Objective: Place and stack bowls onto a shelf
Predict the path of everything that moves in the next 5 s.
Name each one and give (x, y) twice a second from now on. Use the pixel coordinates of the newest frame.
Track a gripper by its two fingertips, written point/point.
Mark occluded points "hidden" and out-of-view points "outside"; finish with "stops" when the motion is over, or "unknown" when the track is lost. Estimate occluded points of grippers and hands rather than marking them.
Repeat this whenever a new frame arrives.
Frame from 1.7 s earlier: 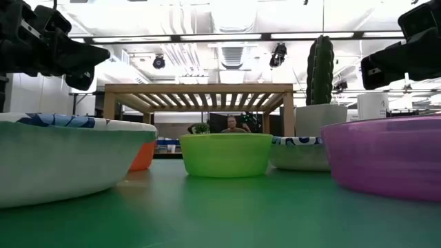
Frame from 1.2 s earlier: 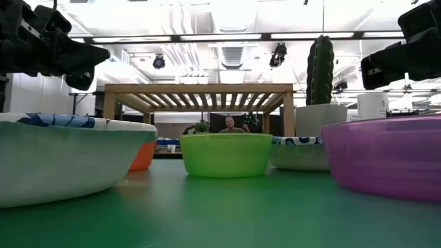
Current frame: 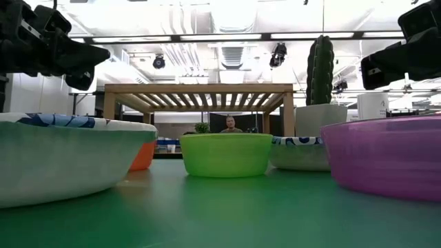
robot's left gripper: (107, 54)/(106, 54) (107, 55)/(106, 54) (107, 54)/(106, 54) (107, 54)/(106, 54) (107, 55)/(106, 54) (98, 1)/(97, 1) outside outside outside (141, 1)/(141, 1) (145, 13)/(145, 13)
robot's right gripper: (378, 65)/(376, 67) (378, 66)/(376, 67) (378, 65)/(376, 67) (378, 66)/(375, 67) (378, 66)/(375, 67) (363, 77)/(361, 76) (358, 75)/(356, 74) (340, 22)/(339, 24) (321, 14)/(321, 16) (317, 20)/(316, 22) (329, 28)/(328, 30)

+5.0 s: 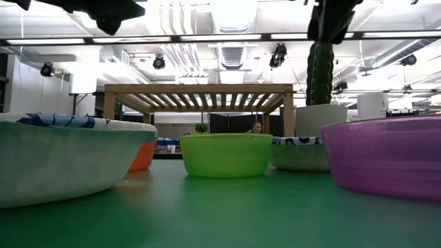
purple plastic bowl: (396, 158) (396, 158) (396, 158) (396, 158) (396, 158) (402, 158) (417, 158) (348, 72) (256, 17) (222, 27) (229, 61)
robot's right gripper: (329, 28)/(328, 30) (385, 45)/(382, 47) outside outside (426, 93)/(420, 97) (419, 107)/(399, 114) (416, 130)/(413, 131) (372, 69)/(372, 69) (259, 22)/(259, 22) (233, 32)/(233, 32) (249, 69)/(249, 69)

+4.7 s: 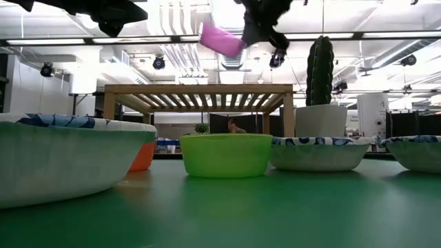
purple plastic bowl: (223, 40) (232, 75) (234, 77) stops
orange plastic bowl: (121, 151) (121, 151) (121, 151) (121, 151) (121, 151) (121, 151) (121, 151) (121, 151) (122, 146) (124, 137) (126, 128)
robot's left gripper: (147, 15)/(147, 15) (147, 15)/(147, 15) (147, 15)/(147, 15) (147, 15)/(147, 15) (156, 13)/(155, 12) (159, 29)/(159, 29) (128, 62)/(128, 61) (109, 96)/(108, 95) (122, 130)/(114, 128) (113, 157)/(107, 158) (109, 129)/(109, 129)
robot's right gripper: (240, 47)/(240, 47) (250, 77)/(250, 77) (251, 80)/(253, 81) (248, 61)/(254, 66) outside/(257, 1) outside outside outside stops

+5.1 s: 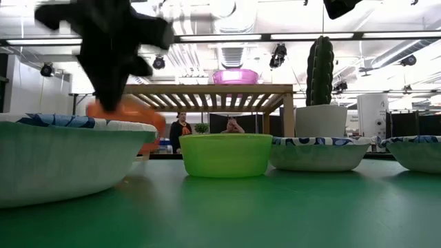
orange plastic bowl: (126, 126) (193, 53) (222, 42) (229, 52) (232, 65) (234, 75) stops
robot's left gripper: (110, 110)/(110, 110) (177, 28)/(177, 28) (219, 32)/(219, 32) (226, 45)/(226, 45) (228, 58)/(228, 58) (221, 54)/(221, 55) (176, 43)/(176, 35) (72, 73)/(73, 69) (20, 118)/(26, 119) (20, 149)/(24, 153) (26, 157)/(27, 157)

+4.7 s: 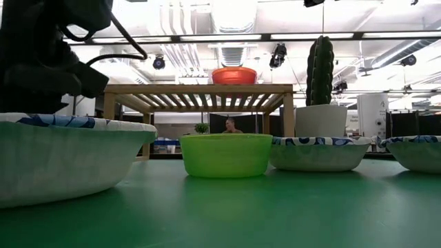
blue-patterned paper bowl: hidden hidden (43, 77) (76, 69) (118, 60) (153, 54) (159, 68) (163, 77) (164, 80) stops
robot's left gripper: (20, 156)/(24, 159) (27, 155)/(27, 155) (26, 75)/(26, 75) outside outside (157, 53)/(157, 53) (163, 71)/(163, 71) (166, 72)/(166, 72) (163, 66)/(163, 66) (165, 38)/(165, 32) (145, 37)/(139, 32)

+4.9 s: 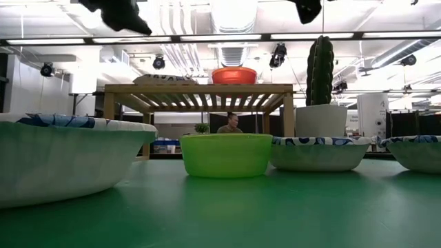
blue-patterned paper bowl: (318, 153) (318, 153) (318, 153) (318, 153) (318, 153) (321, 151) (315, 130) (256, 43) (189, 7) (180, 33) (171, 58)
robot's left gripper: (149, 31)/(143, 24) (135, 27)/(128, 20) (127, 25)/(121, 16) (124, 32)/(118, 23) (124, 31)/(118, 23) (124, 31)/(118, 22) (125, 30)/(119, 21) (126, 19)/(121, 10) outside outside outside
robot's right gripper: outside (257, 6)/(257, 11) (274, 52)/(276, 57) (311, 83)/(310, 91) (323, 94)/(314, 98) (341, 136)/(334, 136) (339, 116)/(339, 116) outside outside (181, 50)/(181, 50) (182, 60)/(182, 59)

